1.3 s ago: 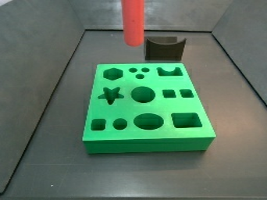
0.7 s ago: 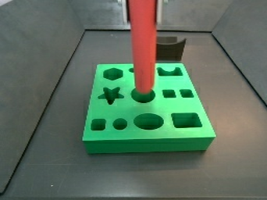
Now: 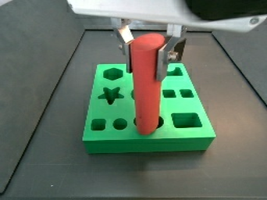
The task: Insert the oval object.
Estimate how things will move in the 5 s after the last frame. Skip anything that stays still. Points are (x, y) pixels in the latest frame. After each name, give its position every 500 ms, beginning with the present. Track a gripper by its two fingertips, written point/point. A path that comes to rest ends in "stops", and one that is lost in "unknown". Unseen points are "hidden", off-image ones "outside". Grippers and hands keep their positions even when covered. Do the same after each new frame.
red oval peg: (147, 83) (146, 87) (143, 86) (144, 85) (147, 84) (151, 84) (156, 87) (159, 89) (153, 97) (142, 105) (136, 109)
green block with shaped holes: (147, 108) (147, 108) (147, 108) (147, 108) (147, 108) (147, 108) (148, 109) (148, 108) (145, 108) (141, 109) (139, 109)
gripper: (158, 75)/(134, 69) (154, 80)/(136, 70) (147, 81)/(136, 68) (141, 80)/(137, 66) (149, 81)/(146, 66) (151, 80)/(152, 65) (158, 84)/(160, 68) (164, 88)/(165, 73) (156, 97)/(156, 82) (140, 106)/(141, 91) (135, 106)/(136, 91)

